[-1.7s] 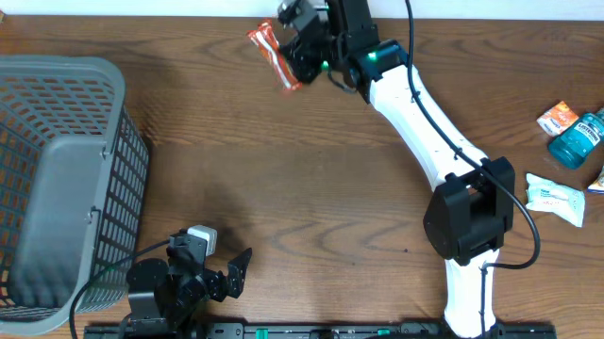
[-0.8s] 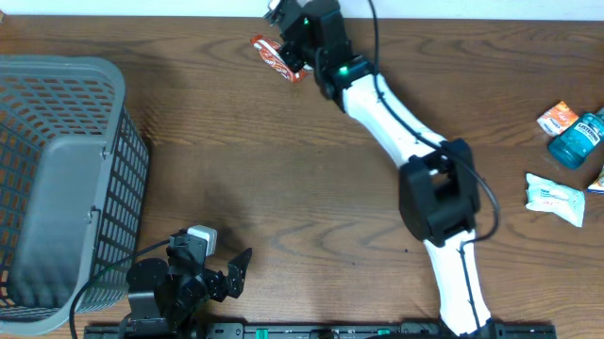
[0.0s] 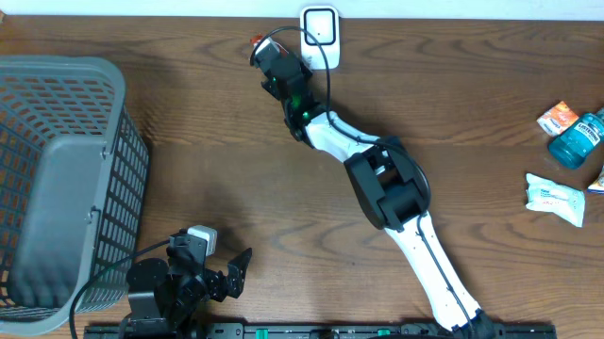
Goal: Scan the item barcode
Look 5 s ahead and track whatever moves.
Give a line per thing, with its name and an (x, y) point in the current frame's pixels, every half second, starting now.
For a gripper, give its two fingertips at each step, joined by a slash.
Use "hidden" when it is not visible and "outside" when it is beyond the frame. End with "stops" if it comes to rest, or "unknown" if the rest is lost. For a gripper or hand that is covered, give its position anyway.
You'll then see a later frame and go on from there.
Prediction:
red snack bar packet: (279, 58) (286, 105) (291, 142) (295, 143) (299, 144) (308, 146) (326, 148) (344, 151) (322, 112) (300, 73) hidden
robot's right gripper: (278, 52)/(278, 52) (287, 80)/(287, 80) (286, 150)/(300, 141) (283, 132)/(310, 119) (283, 137)/(302, 128) (295, 142)/(295, 142) (311, 135)/(311, 135) (334, 135)/(334, 135) (325, 100)/(325, 100) (291, 49)/(291, 49) outside

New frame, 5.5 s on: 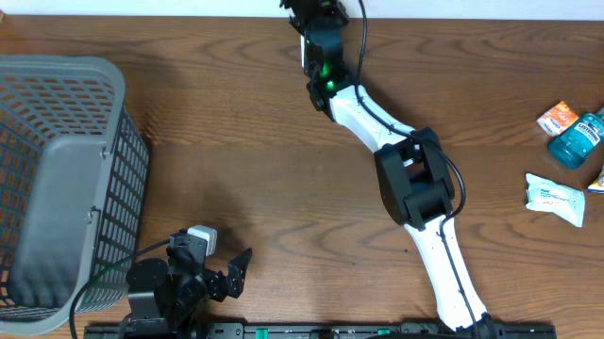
red snack bar packet: hidden hidden (504, 72) (518, 94) (528, 112) stops
robot's right gripper: outside outside (519, 82)/(519, 82) (506, 75)/(556, 67) outside outside outside outside (527, 229)/outside (486, 178)/(550, 186) (478, 184)/(526, 200)

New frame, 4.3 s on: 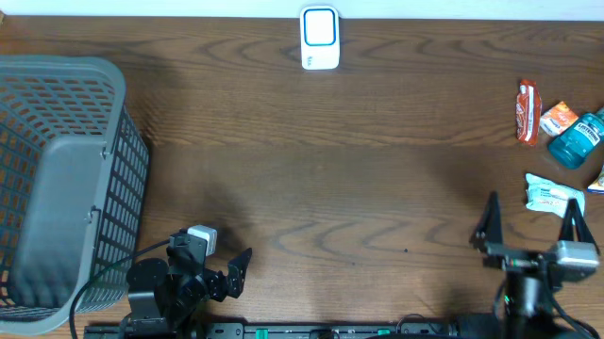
robot's left gripper: (209, 238)/(249, 251) (209, 238)/(249, 251) (209, 238)/(249, 251) (209, 238)/(249, 251) (209, 238)/(249, 251) (193, 186)/(242, 208) (177, 189)/(226, 198) (170, 190)/(220, 196) stops
robot's right gripper: (499, 191)/(570, 198) (485, 178)/(536, 193) (475, 186)/(522, 203) (473, 187)/(524, 202) (474, 188)/(525, 202) (474, 188)/(525, 202) (474, 188)/(526, 202) (474, 188)/(526, 202) (474, 188)/(525, 202) (472, 187)/(524, 201) (445, 191)/(497, 191)

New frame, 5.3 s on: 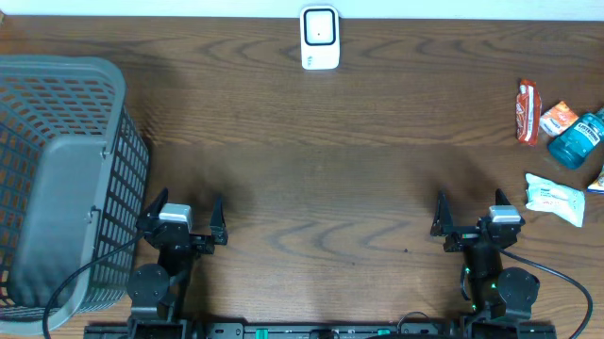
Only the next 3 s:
robot's right gripper: (443, 192)/(495, 191) (442, 192)/(493, 191) (430, 194)/(480, 189) (435, 193)/(485, 190) stops

